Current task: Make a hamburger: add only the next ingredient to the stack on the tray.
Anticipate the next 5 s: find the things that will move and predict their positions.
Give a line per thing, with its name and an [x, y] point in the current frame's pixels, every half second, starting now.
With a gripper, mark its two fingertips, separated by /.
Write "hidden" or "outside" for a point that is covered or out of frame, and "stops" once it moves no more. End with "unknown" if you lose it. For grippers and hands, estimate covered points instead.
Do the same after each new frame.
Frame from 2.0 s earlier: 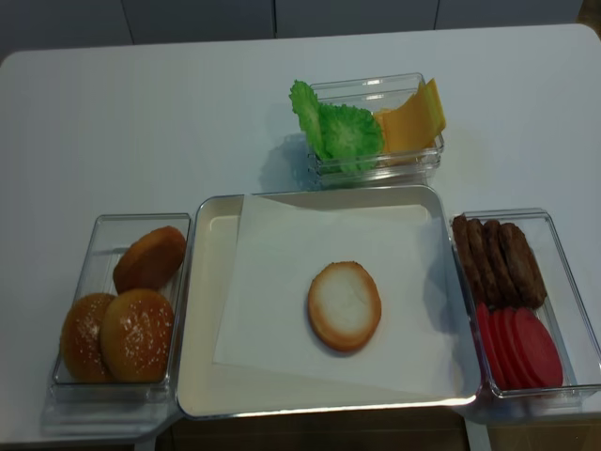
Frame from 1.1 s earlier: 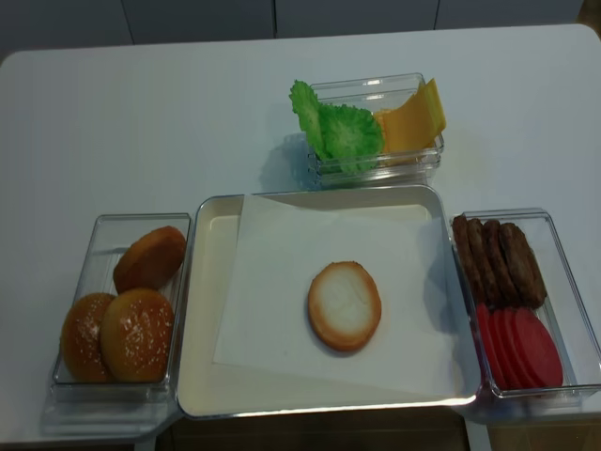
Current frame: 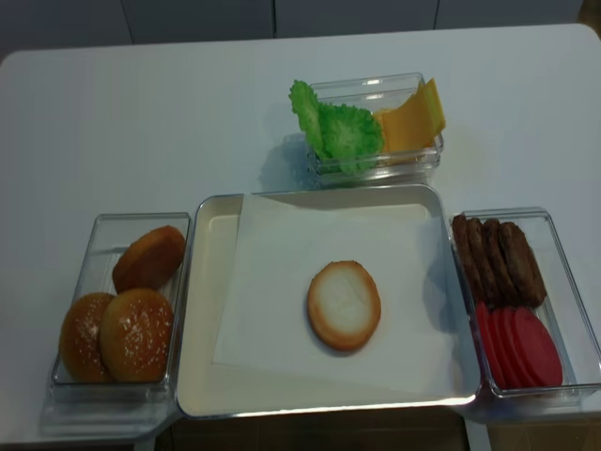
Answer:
red tomato slice: [492, 346] [492, 346] [492, 346] [492, 346] [492, 346] [492, 346] [493, 346] [495, 347] [495, 345] [489, 312] [454, 239]
black robot gripper: outside outside [574, 304]/[594, 321] [529, 276]/[556, 294] [493, 305]/[524, 305] [467, 341]/[505, 326] [468, 343]/[500, 331] [478, 339]/[493, 334] [482, 332]/[493, 328] [483, 290]/[495, 287] [450, 218]/[462, 215]

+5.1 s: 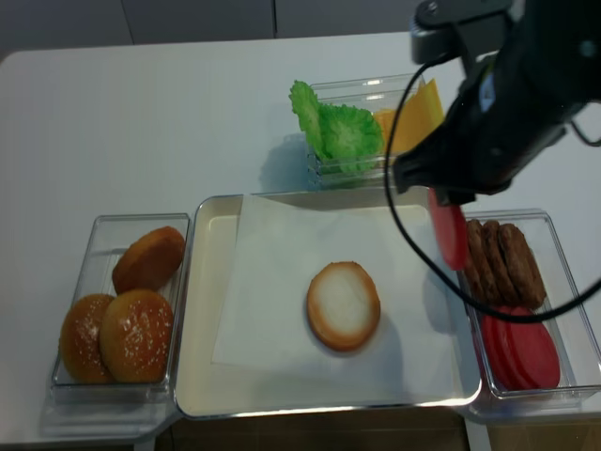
red tomato slice: [448, 226] [394, 247] [368, 258] [364, 265] [358, 281] [352, 297] [347, 306] stops
black robot gripper: [443, 206]/[455, 203] [388, 234]/[399, 230] [361, 248]/[372, 244] [356, 252]/[368, 247] [353, 266]/[371, 253] [349, 280]/[375, 260] [357, 276]/[393, 251] [458, 202]/[503, 188] [548, 251]/[592, 244] outside outside

